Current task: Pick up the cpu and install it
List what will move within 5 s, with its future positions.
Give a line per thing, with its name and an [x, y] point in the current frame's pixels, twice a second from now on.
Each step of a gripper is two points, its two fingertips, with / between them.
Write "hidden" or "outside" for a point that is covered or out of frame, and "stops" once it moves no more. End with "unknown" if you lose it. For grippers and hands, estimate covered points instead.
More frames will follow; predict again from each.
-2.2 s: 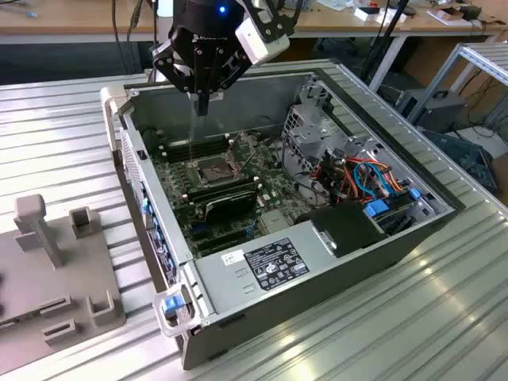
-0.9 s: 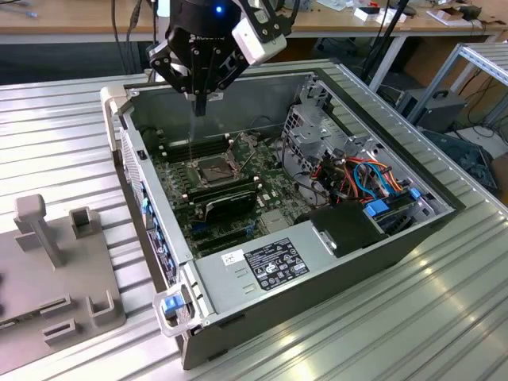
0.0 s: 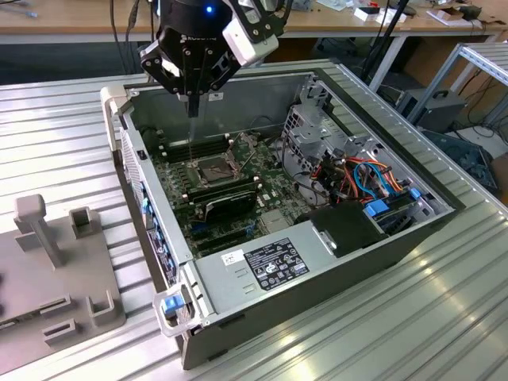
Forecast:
gripper: [191, 114]/[190, 114] [191, 114]/[190, 114] [188, 114]/[188, 115] [183, 115]/[183, 115] [178, 116]/[178, 116] [172, 117]/[172, 117] [167, 118]/[166, 118] [162, 119]/[162, 119] [157, 120]/[156, 120] stops

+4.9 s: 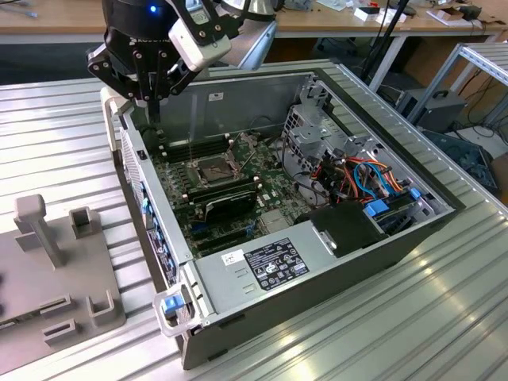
gripper: [153, 120]/[152, 120] [152, 120]/[152, 120] [148, 121]/[148, 121] [143, 122]/[142, 122] [138, 123]/[138, 123] [133, 123]/[132, 123] [128, 124]/[128, 124] [120, 125]/[120, 126] [114, 127]/[113, 127] [108, 128]/[108, 128] [99, 129]/[99, 129]

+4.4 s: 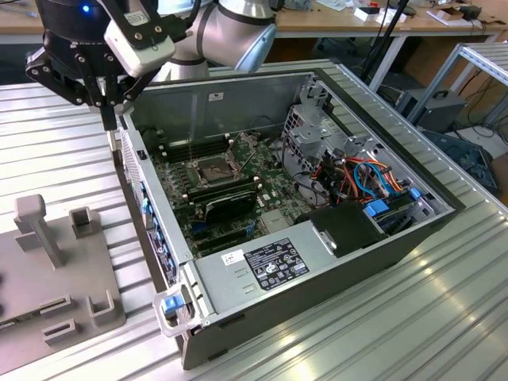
gripper: [109, 127]/[109, 127] [101, 129]/[100, 129] [94, 130]/[93, 130] [88, 131]/[87, 131] [85, 131]/[84, 132] [84, 132]/[84, 132] [83, 132]/[82, 132] [81, 132]/[80, 132] [75, 133]/[75, 133] [67, 134]/[67, 134] [65, 135]/[65, 135]

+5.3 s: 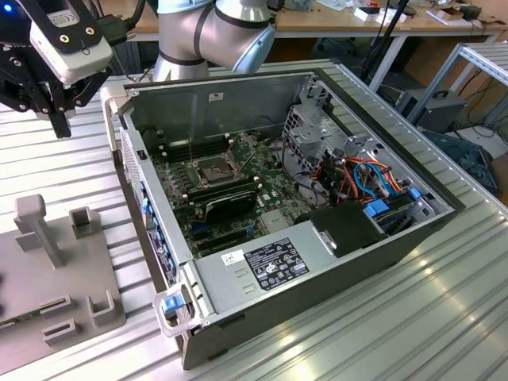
gripper: [64, 135]/[63, 135] [63, 135]/[62, 135] [61, 135]/[60, 136] [60, 136]/[59, 136] [60, 136]/[59, 136] [58, 136]/[58, 136] [54, 137]/[53, 137] [44, 138]/[44, 138] [39, 139]/[38, 139] stops

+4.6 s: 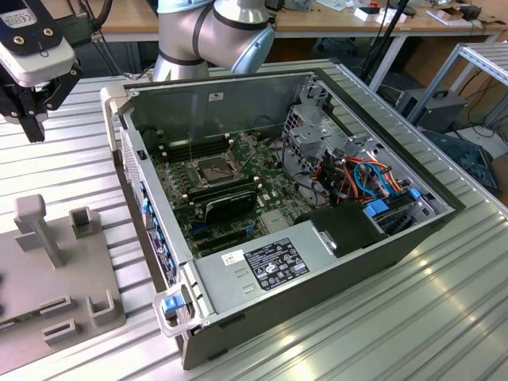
gripper: [38, 139]/[37, 139] [38, 139]/[37, 139] [36, 140]/[35, 140] [32, 140]/[31, 140] [31, 140]/[30, 141] [31, 141]/[30, 141] [32, 144]/[31, 144] [34, 148]/[33, 148] [34, 149]/[34, 149] [35, 149]/[34, 150] [36, 153]/[35, 153]

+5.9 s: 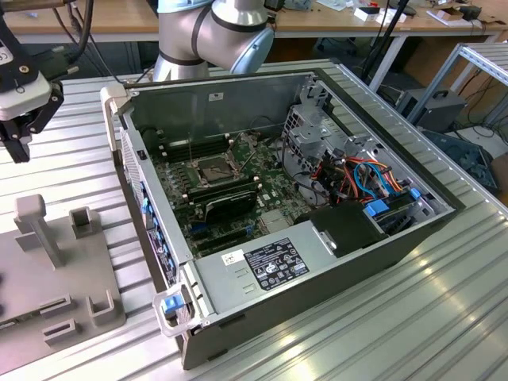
gripper: [23, 160]/[23, 160] [6, 165]/[5, 165] outside outside outside outside outside stops

